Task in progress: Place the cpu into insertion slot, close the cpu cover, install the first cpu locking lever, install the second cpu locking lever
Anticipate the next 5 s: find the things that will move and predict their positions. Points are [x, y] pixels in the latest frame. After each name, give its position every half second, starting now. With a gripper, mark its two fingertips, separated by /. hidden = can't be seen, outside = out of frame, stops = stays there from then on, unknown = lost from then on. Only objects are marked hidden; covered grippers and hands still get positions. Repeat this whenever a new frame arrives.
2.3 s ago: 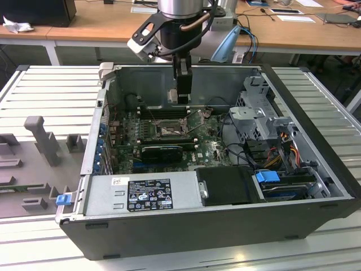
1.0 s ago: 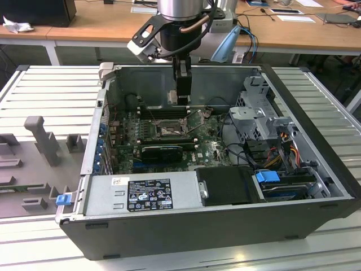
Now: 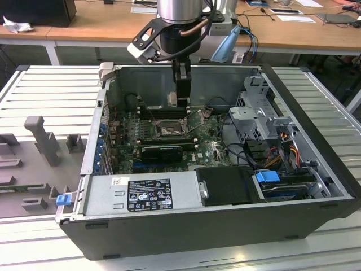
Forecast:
silver CPU chip: [178, 99] [178, 101] [178, 102] [178, 103] [178, 104] [177, 106] [177, 109] [176, 113] [175, 116] [174, 118] [173, 121]
gripper: [182, 107]/[181, 95] [182, 108]/[181, 96] [182, 109]/[180, 97] [182, 110]/[180, 98] [181, 112]/[180, 99] [181, 113]/[180, 101] [180, 117]/[179, 105] [179, 121]/[178, 109] [178, 123]/[176, 112] [177, 124]/[175, 113] [175, 128]/[174, 116]

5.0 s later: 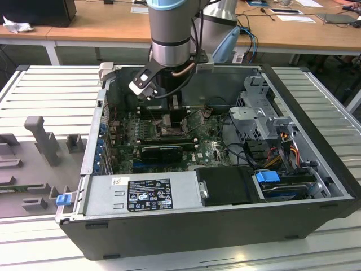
gripper: [175, 128]/[174, 116] [175, 130]/[173, 119] [173, 132]/[172, 120] [173, 132]/[172, 121] [173, 133]/[171, 122] stops

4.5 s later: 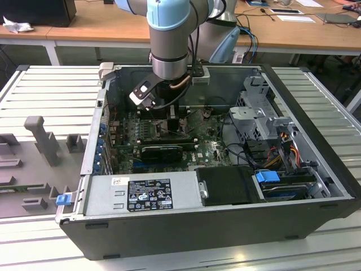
gripper: [172, 135]/[172, 124] [173, 135]/[172, 124] [173, 135]/[172, 124] [173, 135]/[172, 123] [173, 136]/[172, 122] [173, 133]/[172, 120] [173, 131]/[172, 121] [173, 128]/[172, 123] [173, 125]/[173, 124] [173, 123]/[173, 123] [173, 121]/[173, 121]

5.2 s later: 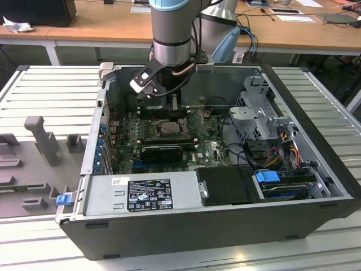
gripper: [173, 121]/[173, 121] [177, 121]/[177, 121] [179, 121]/[179, 121] [179, 119]/[179, 118] [179, 116]/[179, 116] [179, 113]/[179, 113] [187, 113]/[187, 112] [197, 113]/[197, 112] [202, 114]/[202, 113] [205, 114]/[205, 114] [208, 115]/[208, 115]

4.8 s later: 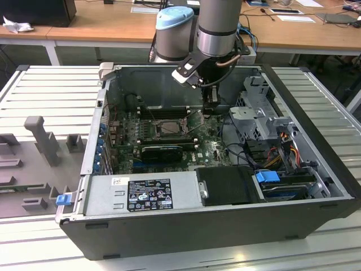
metal CPU socket cover: [193, 121] [193, 121] [193, 120] [192, 120] [189, 118] [186, 118] [182, 117] [173, 125] [171, 127] stops
gripper: [207, 115]/[207, 115] [209, 115]/[209, 115] [209, 117]/[209, 117] [205, 117]/[205, 117] [201, 117]/[201, 117] [194, 117]/[194, 117] [187, 117]/[187, 117] [181, 118]/[181, 118] [179, 121]/[179, 121] [175, 122]/[175, 122] [172, 122]/[172, 122]

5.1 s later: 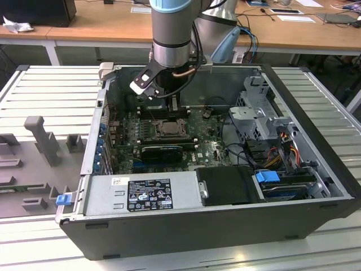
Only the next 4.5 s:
gripper: [172, 122]/[172, 122] [170, 121]/[170, 121] [170, 121]/[170, 120] [170, 120]/[170, 120] [170, 119]/[170, 119] [171, 117]/[171, 117] [171, 114]/[171, 114] [171, 110]/[171, 110] stops

